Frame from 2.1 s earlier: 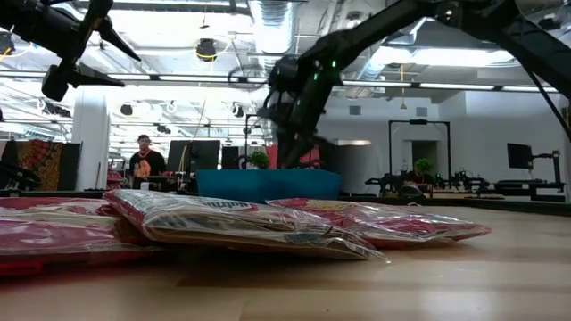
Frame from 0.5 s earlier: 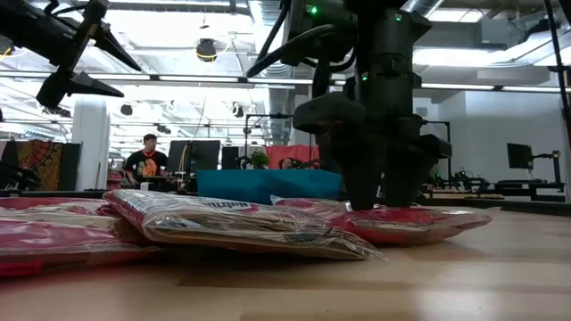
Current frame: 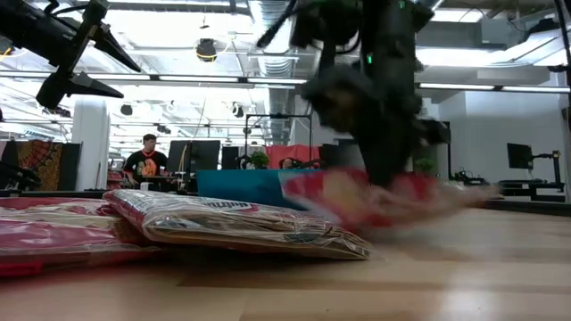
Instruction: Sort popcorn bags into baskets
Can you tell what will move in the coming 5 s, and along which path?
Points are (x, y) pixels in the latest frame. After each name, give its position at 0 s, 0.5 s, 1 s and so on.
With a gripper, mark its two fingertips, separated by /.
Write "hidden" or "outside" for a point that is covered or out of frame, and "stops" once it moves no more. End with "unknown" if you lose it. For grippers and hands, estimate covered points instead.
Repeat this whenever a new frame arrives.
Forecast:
red popcorn bag: (384, 200) (277, 83) (246, 117) (236, 154) (254, 166) hidden hidden hidden hidden hidden hidden
robot's right gripper: (380, 201)/(383, 202) (296, 95)/(297, 96) (261, 121)/(263, 122) (252, 156)/(255, 158) (257, 160)/(264, 164) (256, 135)/(269, 144) (259, 159)/(265, 162) (259, 140)/(263, 141) (265, 140)/(265, 140) (267, 167)/(267, 167) (273, 178)/(274, 178)

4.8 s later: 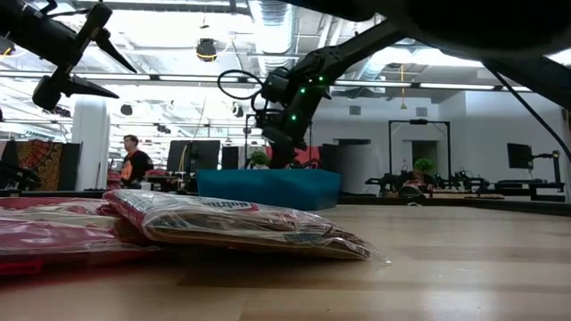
red and white popcorn bag: (239, 226) (239, 226) (239, 226) (239, 226) (239, 226) (241, 228) (233, 222) (228, 155) (238, 129) (232, 158) (235, 166)
robot's right gripper: (269, 175)/(269, 175) (276, 142)/(277, 143) (297, 62)/(296, 81) (242, 89)/(267, 115) (241, 169)/(280, 191) (228, 224)/(271, 242) (248, 225)/(253, 227) (220, 116)/(221, 117) (251, 125)/(253, 126) (253, 148)/(256, 149) (251, 159)/(253, 160)

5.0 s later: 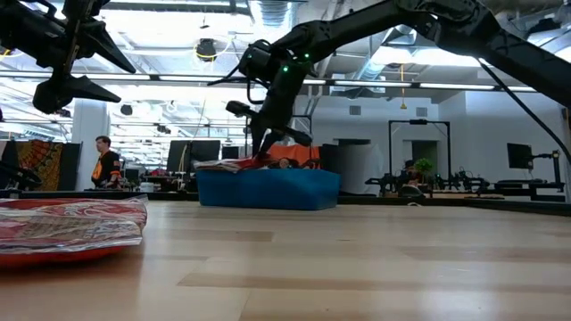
red and white popcorn bag: (235, 166) (243, 168) (246, 170) stops
red popcorn bag: (54, 231) (54, 231) (54, 231) (54, 231) (52, 231) (44, 232) (56, 222) (73, 210) (89, 198) (99, 204) (108, 209)
robot's right gripper: (251, 159)/(253, 160) (256, 160)/(259, 162) (249, 157)/(260, 163) (251, 112)/(267, 122) (150, 125)/(183, 144) (115, 210)/(162, 227) (171, 222)/(172, 223) (209, 130)/(215, 133) (145, 201)/(199, 218) (192, 221)/(195, 222) (208, 136)/(209, 136)

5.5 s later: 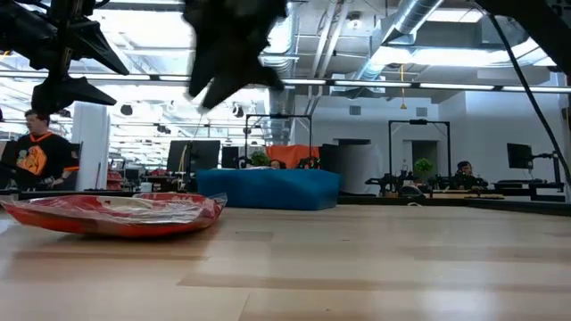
red popcorn bag: (118, 215) (127, 207) (150, 199) (177, 203) (228, 134) (277, 126) (285, 159) (285, 168) stops
robot's left gripper: (119, 103)/(130, 75) (115, 110)/(126, 83) (112, 116)/(124, 91) (113, 115)/(125, 90) (112, 115)/(125, 90) (110, 118)/(122, 93) (106, 121)/(118, 98) (106, 121)/(118, 97) (125, 74)/(129, 45) (120, 17)/outside outside
robot's right gripper: (200, 101)/(214, 113) (178, 193)/(209, 209) (199, 216)/(218, 222) (212, 176)/(213, 176) (241, 109)/(241, 109) (286, 107)/(286, 107) (294, 142)/(294, 142) (304, 147)/(314, 150) (305, 64)/(315, 74) outside outside/(410, 10)

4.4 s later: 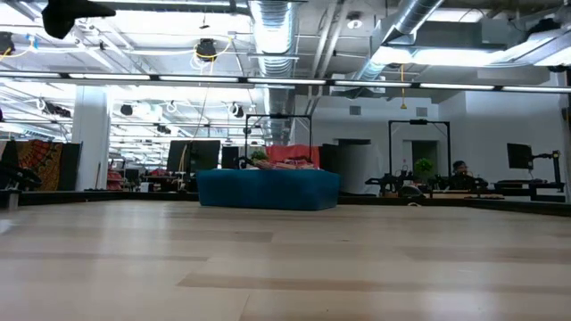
robot's left gripper: (121, 14)/outside outside (125, 47)/(118, 18) (152, 97)/(145, 69) (152, 100)/(148, 73) stops
robot's right gripper: outside outside/(405, 0) (417, 34)/(416, 53) (426, 72)/(422, 91) (428, 77)/(425, 94) (430, 102)/(429, 117) (435, 123)/(434, 135) stops

